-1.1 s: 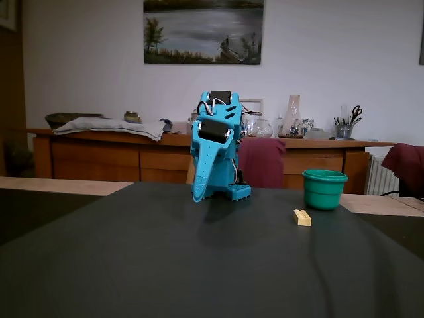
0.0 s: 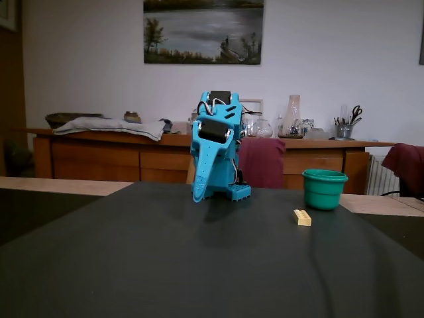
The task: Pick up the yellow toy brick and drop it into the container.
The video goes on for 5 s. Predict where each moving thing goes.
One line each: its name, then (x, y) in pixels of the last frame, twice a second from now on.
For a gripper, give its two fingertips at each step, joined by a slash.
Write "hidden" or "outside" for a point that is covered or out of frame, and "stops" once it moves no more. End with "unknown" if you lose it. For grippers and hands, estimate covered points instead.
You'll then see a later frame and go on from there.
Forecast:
yellow toy brick: (302, 217) (302, 217) (302, 217) (302, 217) (302, 217) (302, 217) (302, 217) (302, 217) (302, 217) (302, 217) (301, 207)
gripper: (198, 199)/(198, 199) (198, 199)/(198, 199) (198, 199)/(198, 199) (228, 153)/(228, 153) (267, 161)/(267, 161) (279, 189)/(279, 189) (287, 192)/(302, 192) (293, 204)/(323, 202) (289, 216)/(318, 216) (287, 220)/(315, 221) (289, 219)/(295, 219)

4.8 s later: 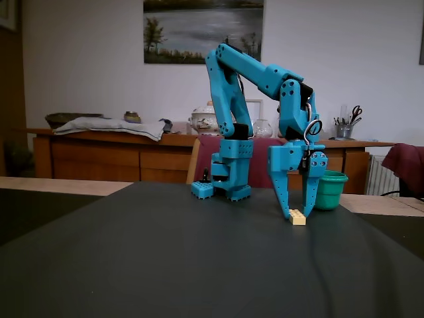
yellow toy brick: (297, 217) (307, 192) (315, 139) (326, 160) (325, 162) hidden hidden hidden hidden hidden hidden
gripper: (289, 219)/(295, 219) (300, 195)/(306, 195) (306, 144)/(312, 143) (318, 163)/(323, 163) (316, 164)/(320, 163) (321, 163)/(322, 163) (250, 94)/(250, 94) (205, 162)/(205, 162) (202, 199)/(202, 199) stops

